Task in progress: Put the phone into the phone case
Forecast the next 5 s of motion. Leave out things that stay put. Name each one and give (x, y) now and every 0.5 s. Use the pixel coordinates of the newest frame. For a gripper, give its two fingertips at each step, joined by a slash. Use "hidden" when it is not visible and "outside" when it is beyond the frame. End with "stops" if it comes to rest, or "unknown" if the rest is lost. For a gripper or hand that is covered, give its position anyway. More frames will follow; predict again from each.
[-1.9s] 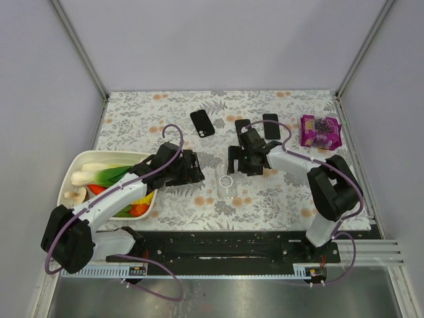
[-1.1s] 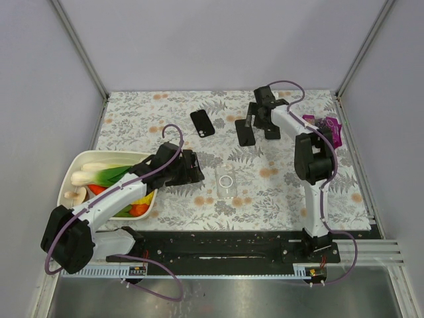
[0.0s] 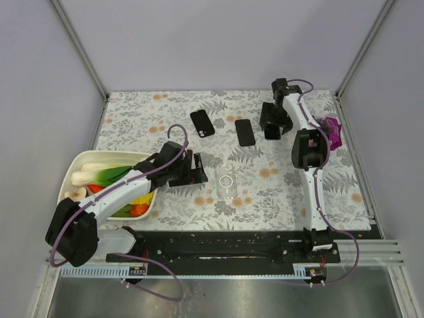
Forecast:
black phone: (271, 127) (270, 127) (269, 127) (268, 129) (266, 140) (263, 163) (262, 169) (261, 169) (261, 169) (259, 170) (253, 174)
left gripper: (207, 181)/(199, 156) (208, 179)/(200, 154) (209, 178)/(201, 153) (209, 177)/(200, 152) (210, 178)/(200, 153) (215, 184)/(204, 158) (216, 185)/(207, 160) (216, 186)/(208, 161) (216, 186)/(209, 161) (217, 186)/(211, 161) (217, 187)/(213, 162)
right gripper: (262, 129)/(282, 133) (261, 129)/(280, 133) (261, 130)/(279, 133) (259, 131)/(277, 135) (256, 144)/(275, 148) (255, 171)/(274, 174) (252, 170)/(273, 176) (249, 162)/(272, 170) (249, 162)/(272, 170) (248, 164)/(270, 170) (244, 169)/(264, 173)

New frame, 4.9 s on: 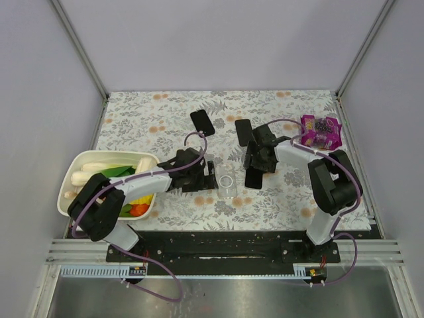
black phone: (254, 173) (249, 178) (241, 178) (232, 178) (229, 179) (228, 180) stops
right gripper: (245, 168)/(266, 172) (241, 173)/(261, 177) (232, 173)/(253, 176) (223, 172)/(244, 175) (222, 173)/(242, 175) (224, 173)/(243, 175) (228, 175)/(244, 177) (233, 179)/(240, 181) (233, 181)/(238, 182) (233, 182)/(238, 183) (234, 184)/(239, 186)

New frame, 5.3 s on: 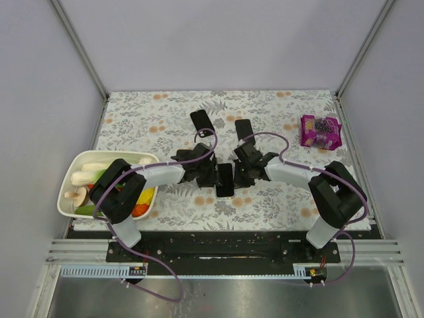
black phone: (225, 180) (224, 180) (224, 180) (224, 180) (224, 180) (225, 186) (226, 196) (226, 196) (228, 195) (231, 189) (234, 182)
clear phone case with white ring: (225, 181) (224, 181) (224, 181) (224, 181) (224, 181) (225, 186) (226, 197) (226, 197) (228, 195) (231, 190) (234, 182)
left gripper: (217, 184)/(217, 169) (218, 184)/(218, 170) (217, 183)/(215, 167) (216, 191)/(214, 173) (221, 204)/(221, 189) (220, 195)/(221, 184) (214, 187)/(215, 181) (209, 206)/(210, 197) (215, 210)/(216, 202) (217, 206)/(220, 201) (212, 193)/(219, 191)
right gripper: (235, 185)/(240, 187) (234, 188)/(239, 190) (229, 171)/(239, 173) (222, 147)/(236, 150) (223, 156)/(230, 159) (229, 165)/(235, 167) (239, 180)/(244, 181) (235, 175)/(241, 176) (235, 174)/(240, 175) (239, 171)/(245, 173) (248, 170)/(254, 173)

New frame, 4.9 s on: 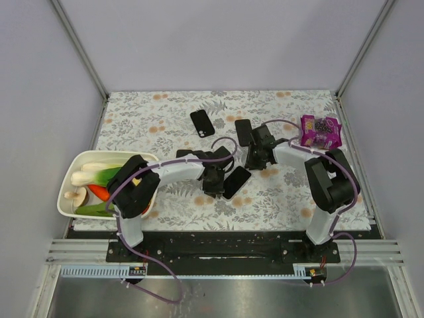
left gripper: (215, 197)/(221, 195) (205, 182)/(213, 180) (205, 181)/(214, 179) (205, 180)/(214, 178) (205, 180)/(214, 178) (204, 179)/(213, 178) (204, 179)/(213, 178) (205, 179)/(214, 177) (205, 178)/(215, 177) (205, 178)/(215, 177) (210, 176)/(217, 170)
right gripper: (246, 167)/(252, 170) (252, 177)/(258, 181) (253, 180)/(258, 184) (253, 181)/(258, 185) (252, 181)/(257, 185) (248, 180)/(252, 184) (245, 180)/(250, 184) (247, 179)/(252, 183) (249, 177)/(255, 181) (248, 175)/(254, 178) (250, 171)/(257, 175)

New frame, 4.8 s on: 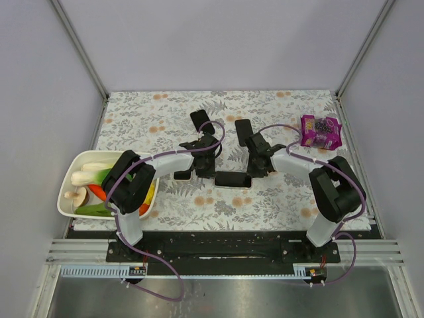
black phone: (233, 180) (233, 180) (233, 180) (231, 171) (228, 162) (228, 162) (228, 162) (218, 164) (207, 165) (201, 166) (200, 168)
clear phone case with white ring: (233, 180) (233, 180) (233, 180) (231, 171) (228, 162) (228, 162) (228, 162) (218, 164) (207, 165) (201, 166) (200, 168)
left gripper: (205, 178)/(215, 177) (218, 173)/(221, 155) (230, 162)/(238, 143) (228, 166)/(238, 148) (228, 165)/(239, 149) (232, 166)/(242, 149) (235, 168)/(245, 152) (219, 168)/(233, 158) (203, 168)/(221, 164) (195, 167)/(214, 165) (208, 164)/(216, 149)
right gripper: (248, 174)/(253, 178) (254, 166)/(264, 171) (252, 190)/(262, 194) (242, 179)/(251, 183) (247, 168)/(255, 173) (257, 171)/(267, 176) (258, 170)/(268, 177) (256, 169)/(266, 175) (254, 168)/(263, 173) (251, 163)/(261, 169) (248, 142)/(263, 151)

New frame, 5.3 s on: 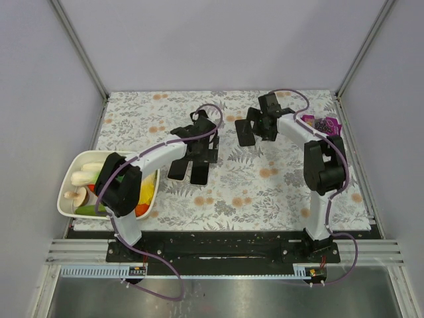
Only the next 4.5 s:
black phone: (245, 133) (245, 133) (245, 133) (245, 133) (248, 135) (253, 160) (258, 180) stops
left gripper: (216, 162)/(218, 139) (211, 162)/(212, 137) (210, 166)/(211, 139) (210, 166)/(211, 139) (212, 166)/(212, 138) (216, 165)/(214, 139) (219, 165)/(215, 139) (214, 165)/(210, 138) (207, 166)/(202, 139) (201, 168)/(197, 140)
right gripper: (246, 128)/(264, 140) (242, 132)/(264, 137) (237, 134)/(259, 138) (233, 137)/(256, 140) (237, 140)/(259, 142) (243, 167)/(266, 169) (243, 180)/(267, 182) (229, 150)/(247, 153) (218, 136)/(231, 140) (210, 128)/(219, 131)

